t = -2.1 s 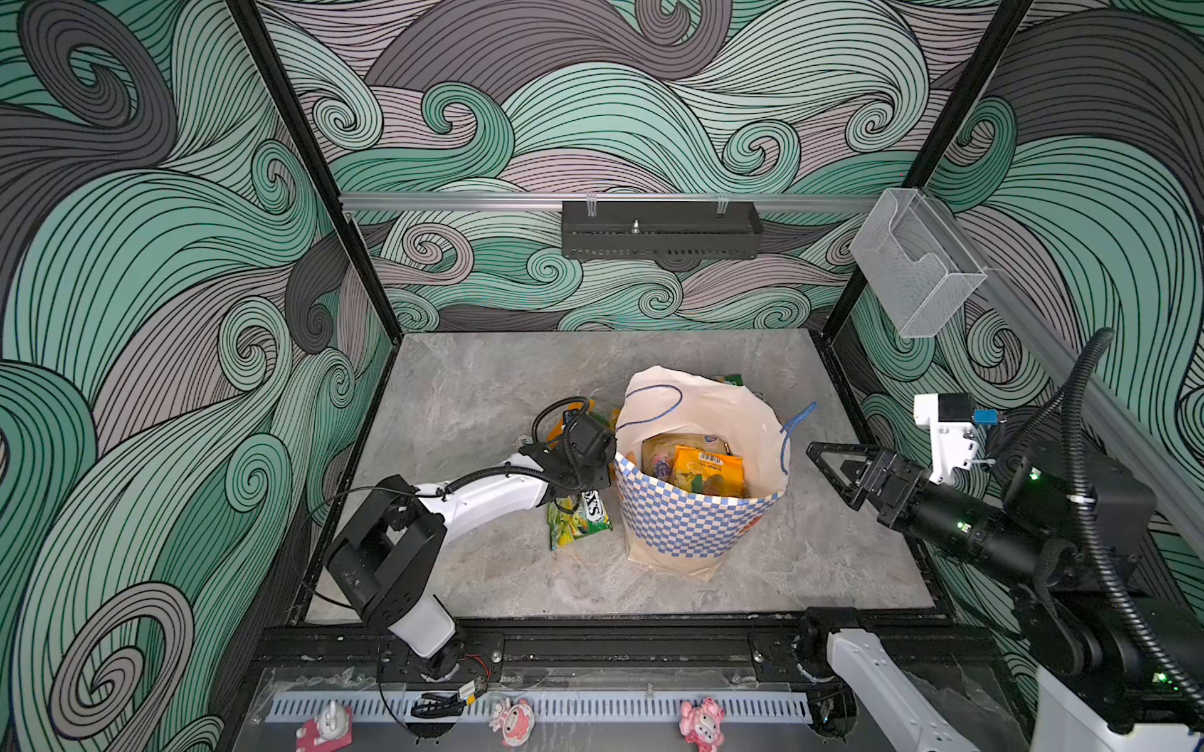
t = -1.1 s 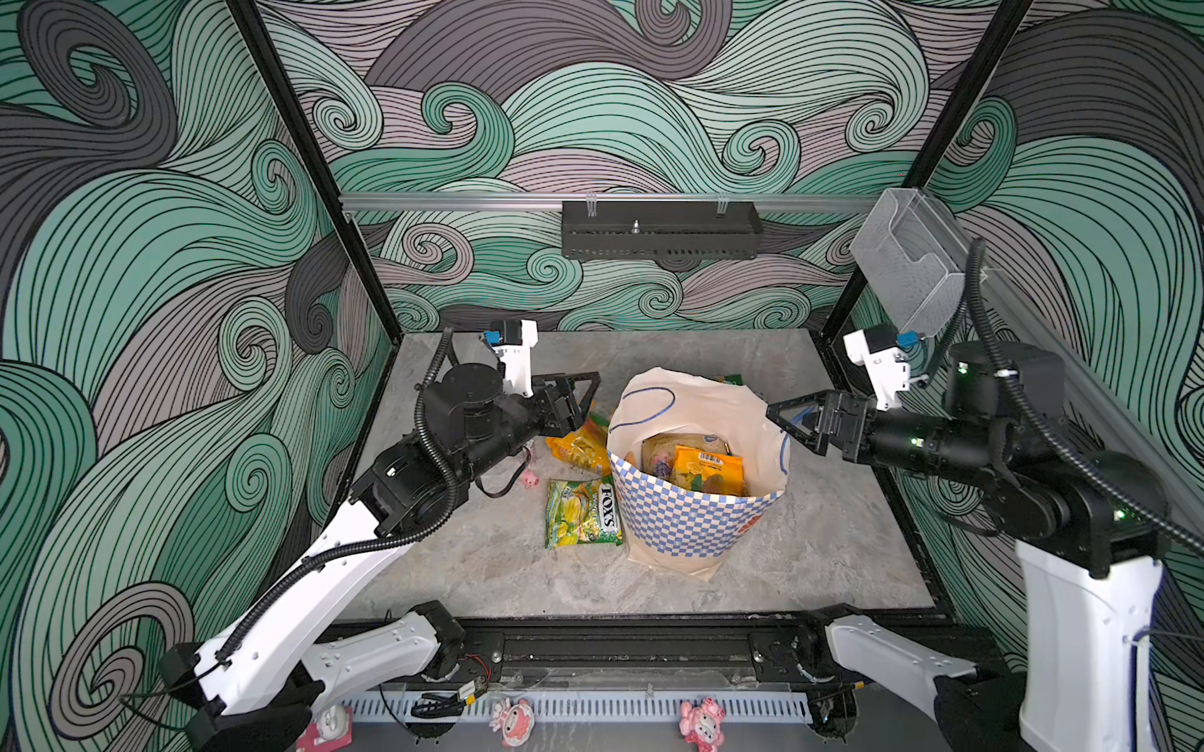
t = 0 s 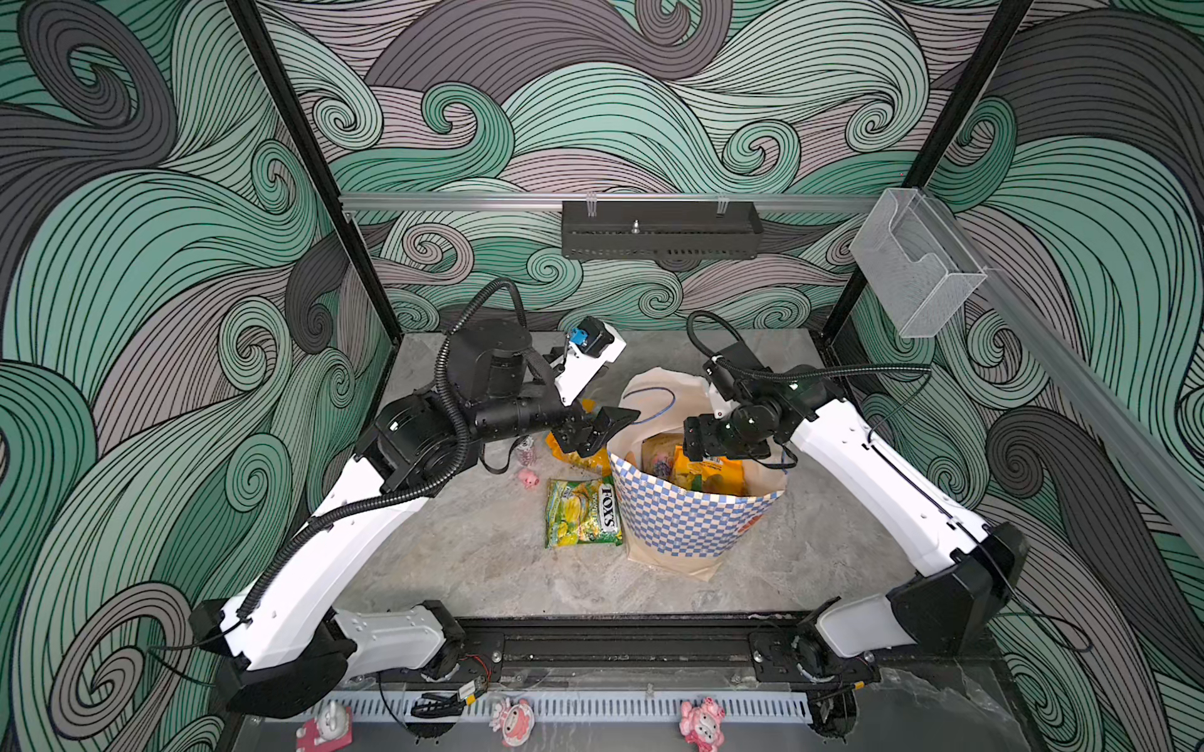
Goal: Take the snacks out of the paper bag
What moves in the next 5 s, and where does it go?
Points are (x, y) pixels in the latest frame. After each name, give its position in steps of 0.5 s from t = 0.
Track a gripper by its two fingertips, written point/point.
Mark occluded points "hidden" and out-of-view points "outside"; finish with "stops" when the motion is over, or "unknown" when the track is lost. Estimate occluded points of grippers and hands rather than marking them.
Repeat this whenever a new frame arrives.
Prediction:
yellow-orange candy packet: (707, 478) (707, 478) (707, 479) (710, 479) (712, 476) (716, 470) (724, 454) (731, 432) (745, 385) (806, 367) (875, 429)
robot's left gripper: (607, 372)/(638, 415) (608, 372)/(635, 420) (608, 370)/(633, 419) (612, 374)/(637, 433) (610, 382)/(635, 441) (610, 385)/(635, 445) (615, 390)/(638, 450) (618, 390)/(639, 451) (622, 387)/(644, 448) (627, 384)/(649, 444) (634, 387)/(654, 446)
robot's right gripper: (686, 451)/(730, 450) (670, 452)/(716, 450) (671, 463)/(707, 461) (683, 460)/(694, 460) (687, 449)/(696, 449) (698, 433)/(705, 434) (704, 409)/(710, 410) (718, 377)/(723, 379) (736, 321)/(740, 322) (807, 288)/(812, 290) (918, 364)/(924, 367)

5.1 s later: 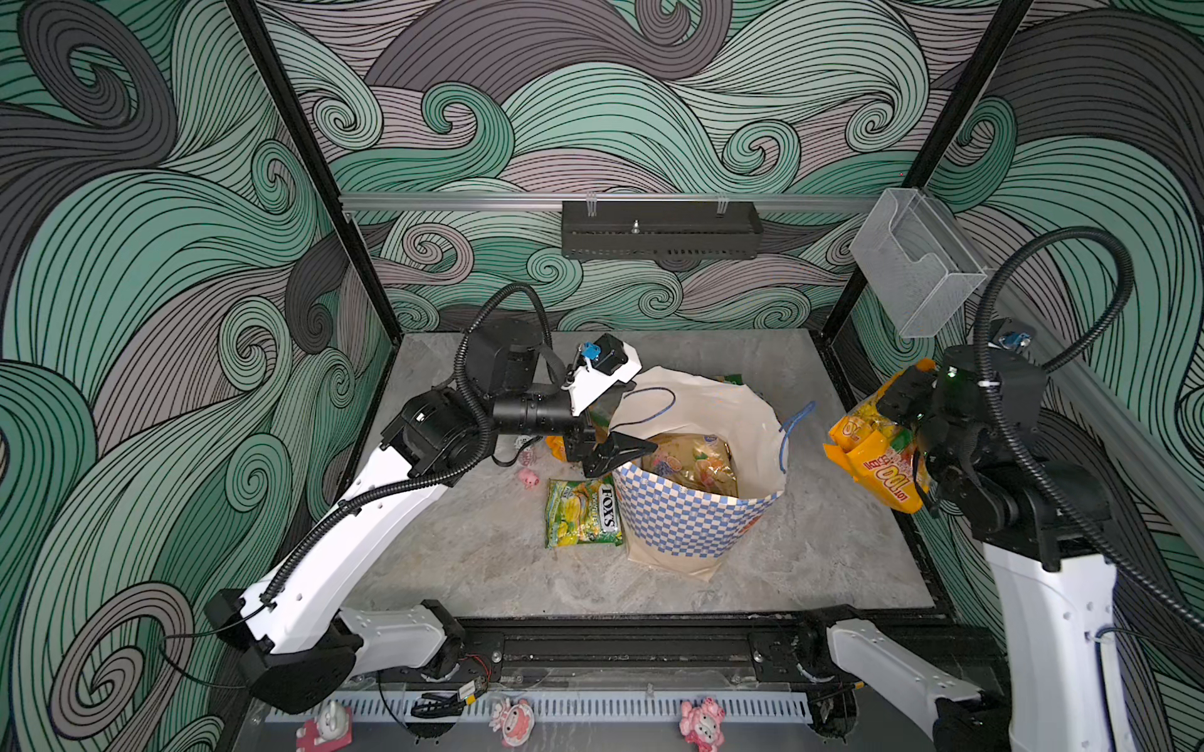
yellow-orange candy packet: (884, 440) (839, 489) (805, 515) (802, 501) stops
robot's left gripper: (634, 387)/(654, 447) (617, 387)/(638, 450) (607, 387)/(634, 445) (620, 390)/(655, 424) (629, 384)/(667, 407) (637, 367)/(675, 392) (629, 370)/(665, 403) (603, 383)/(640, 421) (583, 387)/(622, 427) stops
robot's right gripper: (915, 376)/(921, 379) (856, 452)/(860, 455) (817, 469)/(821, 472) (804, 458)/(808, 463) (819, 423)/(844, 447) (849, 339)/(877, 370) (811, 245)/(833, 271) (737, 290)/(769, 308) (692, 382)/(743, 375) (699, 445)/(737, 434) (689, 467)/(716, 464)

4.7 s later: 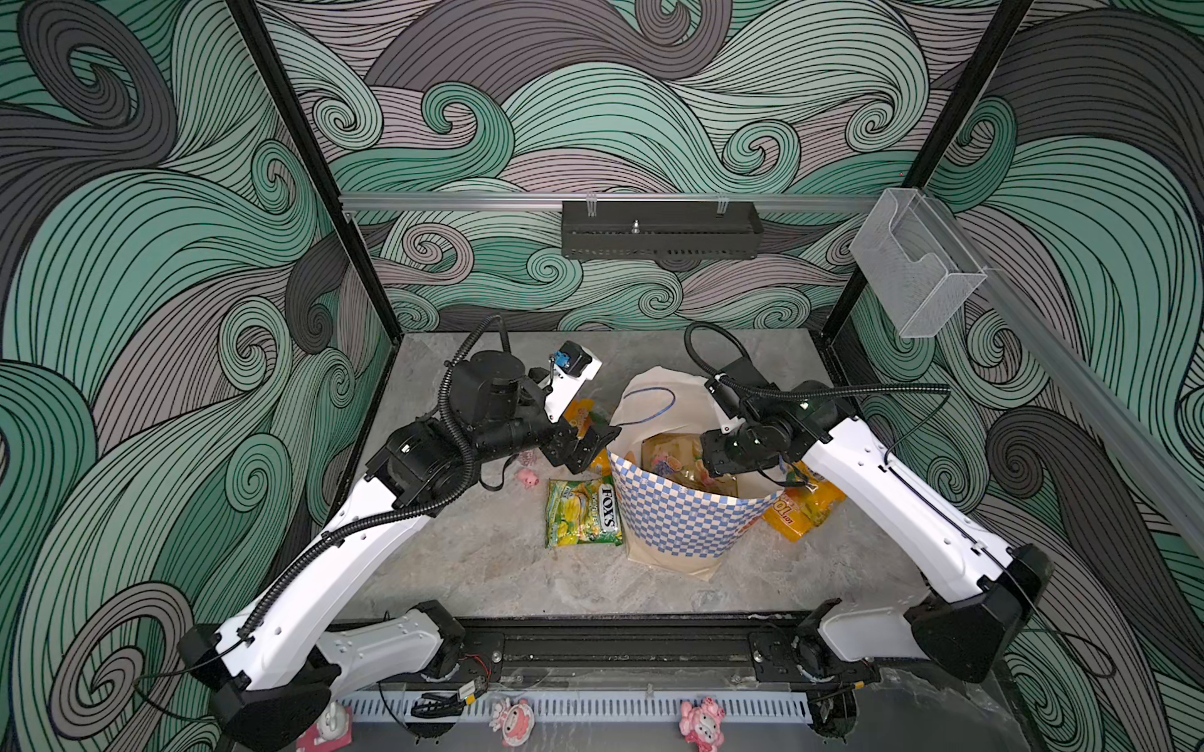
gold foil snack packet: (687, 468) (686, 468) (686, 469) (685, 470) (687, 472) (692, 470) (700, 455) (696, 449) (698, 441) (707, 429) (711, 398)
robot's left gripper: (579, 388)/(618, 430) (577, 391)/(616, 434) (574, 396)/(612, 441) (576, 392)/(613, 437) (576, 393)/(613, 437) (577, 391)/(615, 435) (586, 394)/(622, 439) (619, 404)/(652, 422) (620, 434)/(648, 448) (615, 419)/(648, 437) (610, 409)/(645, 430)
robot's right gripper: (705, 463)/(735, 459) (679, 470)/(708, 467) (661, 488)/(705, 480) (668, 488)/(694, 483) (681, 481)/(688, 480) (691, 477)/(692, 477) (693, 453)/(695, 453) (688, 457)/(689, 457) (695, 439)/(696, 439) (705, 418)/(706, 418) (713, 386)/(714, 386)

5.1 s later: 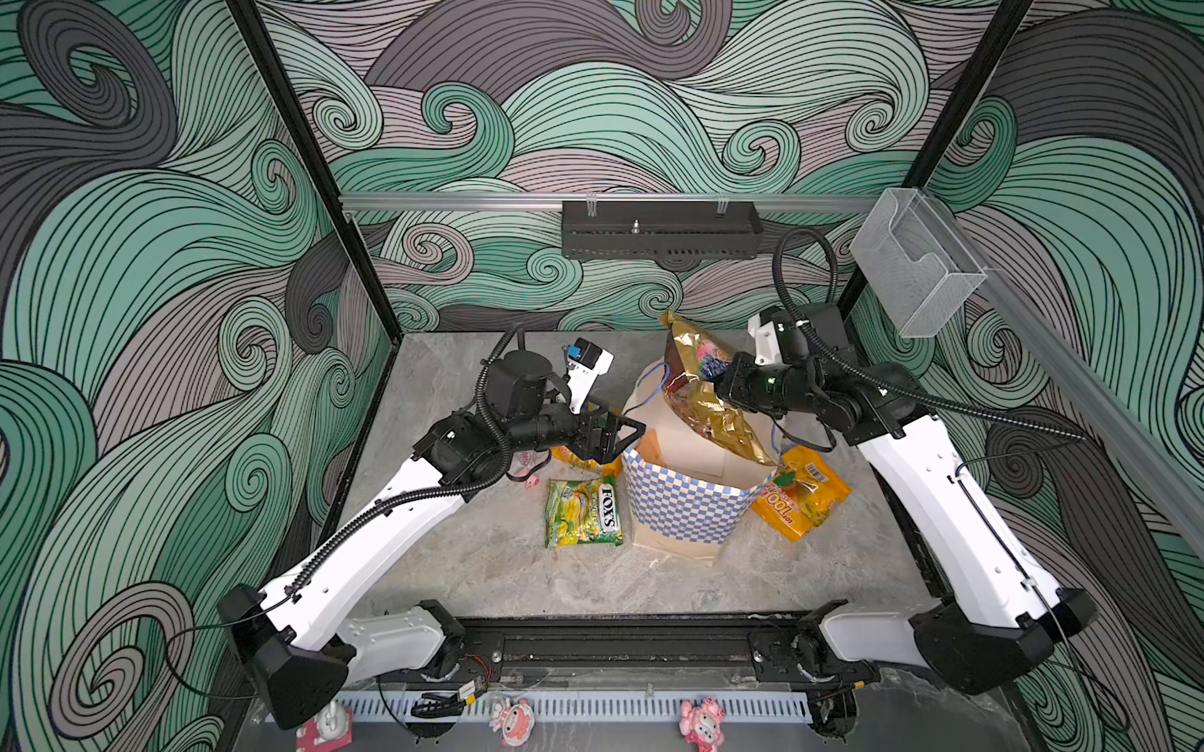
gold foil snack packet: (711, 391) (715, 321) (808, 296) (839, 358) (801, 416) (796, 431) stops
robot's left gripper: (609, 408)/(644, 429) (602, 384)/(636, 416) (601, 361)/(634, 403) (588, 368)/(622, 415) (584, 370)/(619, 415) (572, 370)/(610, 414) (581, 372)/(618, 414) (595, 374)/(630, 416) (588, 375)/(623, 419) (578, 378)/(614, 424) (570, 382)/(607, 427)
robot's right gripper: (712, 383)/(713, 383) (727, 318)/(728, 319) (831, 289)/(832, 290) (843, 354)/(843, 355) (794, 403)/(795, 404) (766, 391)/(785, 410) (813, 304)/(841, 330) (702, 360)/(729, 366) (676, 449)/(695, 452) (659, 477)/(694, 481) (654, 493)/(688, 496)

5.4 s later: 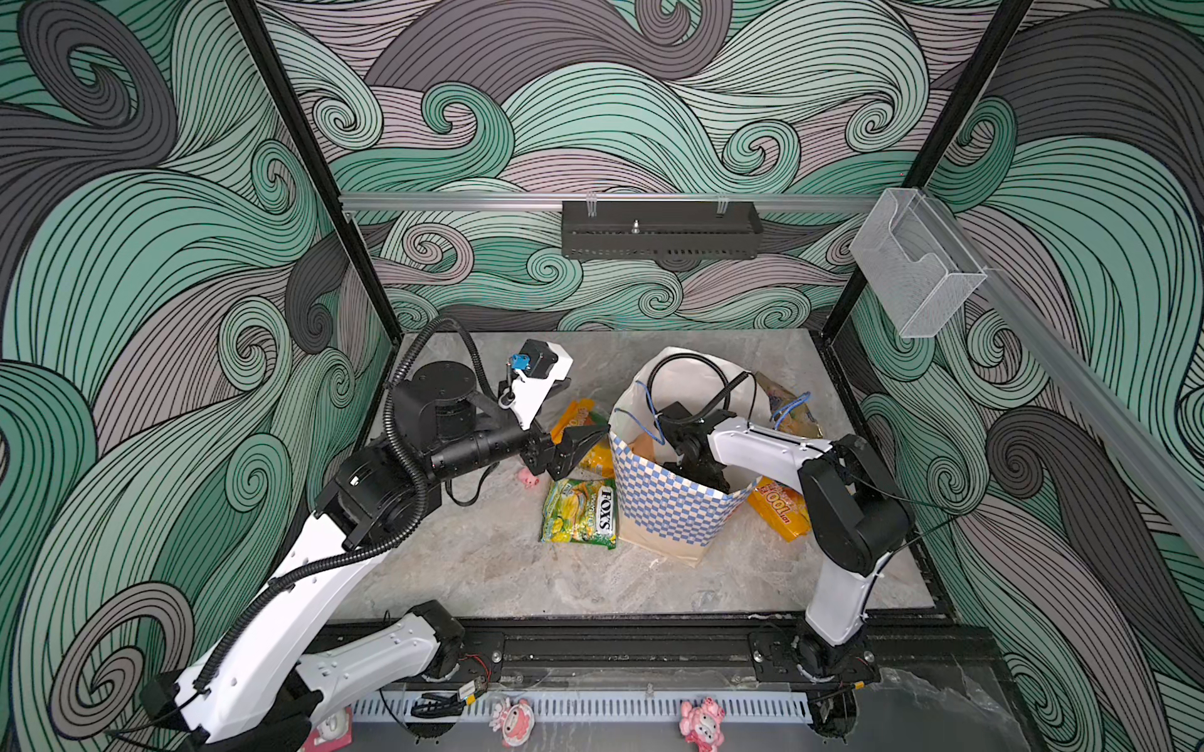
peach-coloured snack pouch: (664, 474) (663, 467) (663, 461) (664, 451) (669, 449) (674, 446) (676, 444) (679, 441) (687, 438) (687, 431) (696, 434)
robot's left gripper: (571, 383)/(608, 428) (566, 384)/(604, 429) (566, 384)/(604, 429) (565, 387)/(603, 431) (566, 394)/(604, 434) (586, 400)/(622, 433) (626, 396)/(655, 418) (631, 404)/(649, 420) (622, 412)/(643, 428) (622, 414)/(645, 432) (642, 406)/(661, 428)
robot's right gripper: (661, 501)/(705, 503) (673, 502)/(686, 502) (676, 498)/(684, 498) (675, 473)/(682, 474) (679, 464)/(685, 465) (681, 454)/(688, 455) (682, 448)/(688, 449) (685, 445)/(691, 446) (695, 440)/(701, 441) (693, 435)/(698, 436) (702, 439)/(707, 440)

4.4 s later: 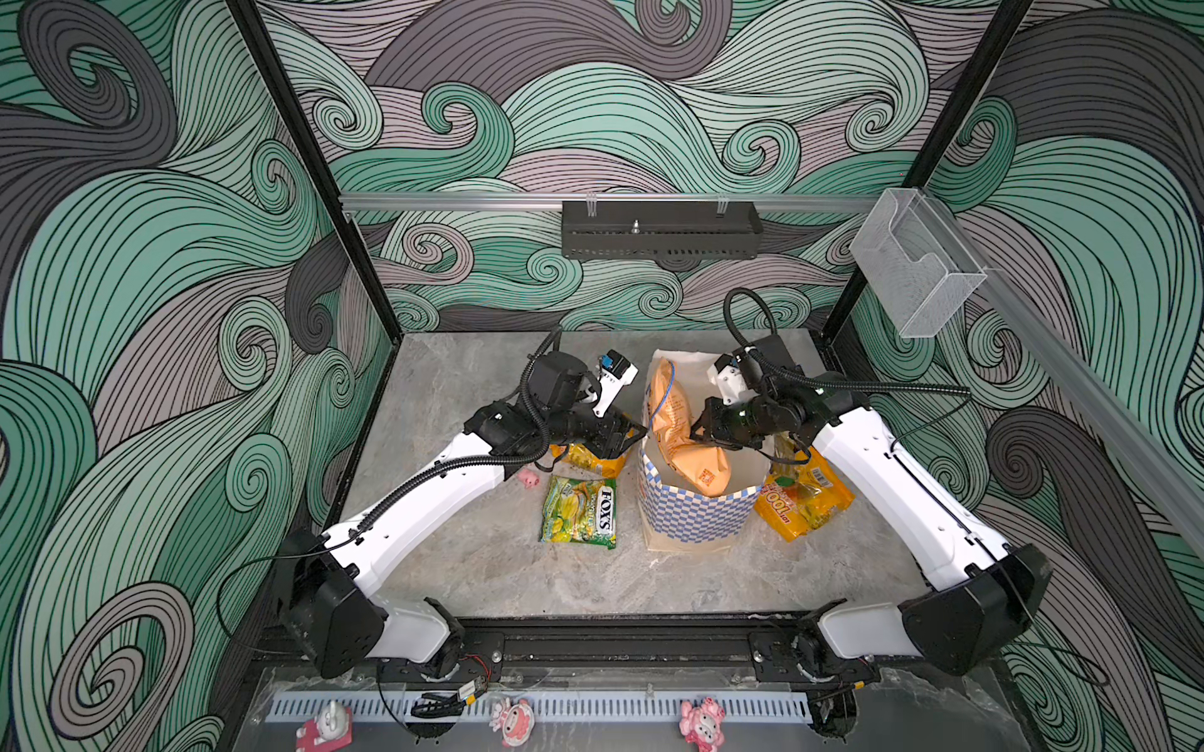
peach-coloured snack pouch: (685, 431) (694, 432) (704, 443) (713, 441) (728, 385) (745, 304) (590, 397) (542, 474) (544, 495) (553, 497) (561, 498)
robot's left gripper: (620, 415)/(643, 432) (637, 404)/(659, 427) (656, 415)/(657, 417) (637, 414)/(639, 415) (636, 410)/(654, 427) (604, 368)/(632, 389) (417, 424)/(470, 437) (414, 485)/(470, 489) (425, 496)/(479, 500) (433, 491)/(486, 496) (434, 461)/(489, 460)
robot's right gripper: (691, 435)/(696, 436) (701, 438)/(707, 439) (708, 447)/(714, 448) (725, 453)/(731, 454) (730, 386)/(735, 388) (759, 297)/(765, 299) (591, 382)/(598, 379) (557, 462)/(561, 458) (578, 476)/(584, 469) (556, 464)/(577, 446) (600, 343)/(661, 313)

